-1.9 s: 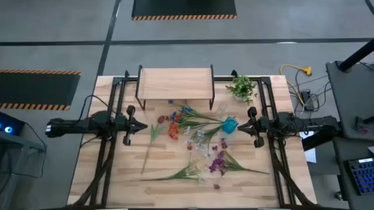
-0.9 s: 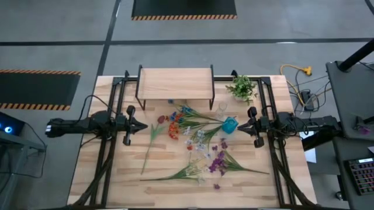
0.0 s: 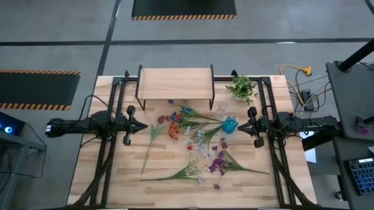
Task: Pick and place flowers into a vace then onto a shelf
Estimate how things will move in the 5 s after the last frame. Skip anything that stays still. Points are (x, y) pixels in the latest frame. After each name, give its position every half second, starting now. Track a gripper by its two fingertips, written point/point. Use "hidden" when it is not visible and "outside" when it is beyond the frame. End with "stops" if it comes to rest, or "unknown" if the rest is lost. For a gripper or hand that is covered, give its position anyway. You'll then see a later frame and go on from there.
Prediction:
robot's left gripper: (149, 128)/(149, 128) (149, 128)/(149, 128) (149, 128)/(149, 128) (149, 128)/(149, 128) (146, 120)/(146, 120) (141, 106)/(141, 112) (153, 106)/(154, 113) (165, 112)/(166, 118) (178, 139)/(175, 145) (187, 147)/(184, 152) (184, 145)/(181, 150)
robot's right gripper: (237, 129)/(237, 128) (237, 129)/(237, 128) (237, 129)/(237, 128) (238, 128)/(238, 128) (242, 117)/(242, 116) (244, 119)/(244, 111) (235, 126)/(234, 119) (233, 139)/(232, 132) (235, 144)/(233, 137) (238, 148)/(236, 141) (239, 148)/(236, 142)

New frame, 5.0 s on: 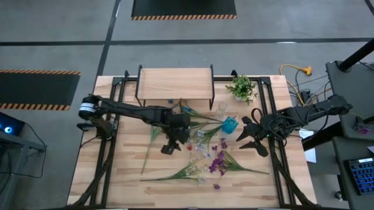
robot's left gripper: (184, 145)/(181, 150) (177, 129)/(176, 136) (182, 130)/(181, 136) (183, 134)/(182, 140) (164, 126)/(164, 132) (152, 120)/(152, 126) (152, 120)/(152, 126) (161, 120)/(161, 127) (168, 123)/(168, 130) (173, 126)/(173, 132) (174, 127)/(174, 133)

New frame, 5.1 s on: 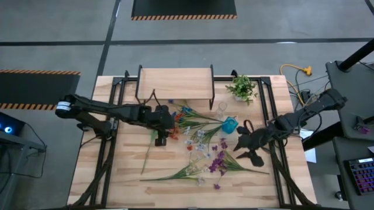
purple flower bunch: (227, 163) (227, 163) (227, 163) (227, 163) (225, 163) (223, 163) (222, 155) (227, 127) (240, 107) stops
robot's right gripper: (236, 159)/(234, 153) (243, 168)/(243, 162) (243, 171)/(243, 165) (242, 172)/(243, 165) (243, 170)/(243, 166) (244, 168)/(244, 168) (234, 160)/(234, 160) (231, 131)/(231, 131) (239, 111)/(239, 111) (232, 111)/(232, 111) (232, 114)/(232, 114)

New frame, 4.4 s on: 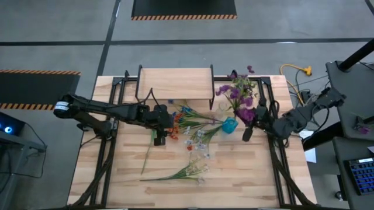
purple flower bunch: (239, 103) (239, 104) (238, 105) (238, 107) (238, 107) (236, 109) (234, 111) (229, 111) (224, 112) (222, 115) (221, 114)
robot's right gripper: (233, 112)/(233, 111) (231, 114)/(231, 114) (232, 114)/(232, 114) (232, 117)/(232, 116) (232, 117)/(232, 117) (231, 119)/(231, 119) (230, 121)/(232, 117) (230, 122)/(234, 115) (240, 125)/(242, 118) (243, 125)/(246, 118) (253, 124)/(256, 116)

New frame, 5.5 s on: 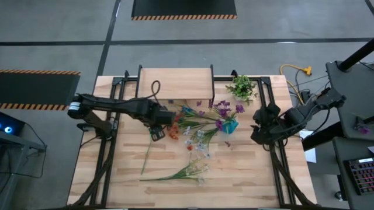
red tulip: (154, 137) (154, 137) (154, 137) (154, 137) (154, 137) (154, 137) (154, 138) (151, 138) (150, 132) (160, 120) (176, 115)
robot's left gripper: (154, 120)/(157, 126) (143, 128)/(147, 132) (147, 136)/(151, 140) (148, 136)/(152, 140) (150, 136)/(154, 140) (148, 137)/(152, 141) (149, 140)/(152, 143) (150, 142)/(150, 142) (146, 136)/(146, 136) (155, 124)/(155, 124) (171, 115)/(171, 115)
robot's right gripper: (251, 126)/(255, 119) (251, 127)/(255, 119) (252, 128)/(255, 121) (252, 128)/(255, 121) (252, 128)/(256, 121) (252, 129)/(256, 121) (253, 129)/(256, 122) (253, 129)/(256, 122) (251, 126)/(254, 118) (244, 122)/(247, 113) (236, 124)/(237, 114)

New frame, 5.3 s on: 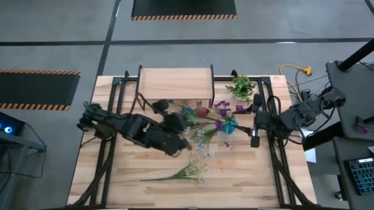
red tulip: (191, 117) (201, 121) (211, 130) (216, 135) (228, 142) (235, 142) (239, 142) (244, 144) (241, 142) (244, 133) (251, 123)
robot's left gripper: (188, 116)/(188, 116) (195, 116)/(195, 116) (208, 123)/(208, 123) (222, 132)/(222, 132) (231, 136)/(231, 136) (242, 137)/(242, 137) (237, 134)/(237, 134) (242, 136)/(242, 136) (240, 134)/(241, 134) (238, 132)/(239, 138) (211, 124)/(215, 131)
robot's right gripper: (231, 125)/(232, 114) (230, 132)/(229, 118) (230, 136)/(229, 123) (230, 144)/(227, 131) (227, 143)/(225, 130) (227, 143)/(225, 132) (228, 143)/(226, 132) (231, 139)/(230, 131) (232, 135)/(232, 135) (235, 129)/(235, 129) (241, 121)/(241, 121)

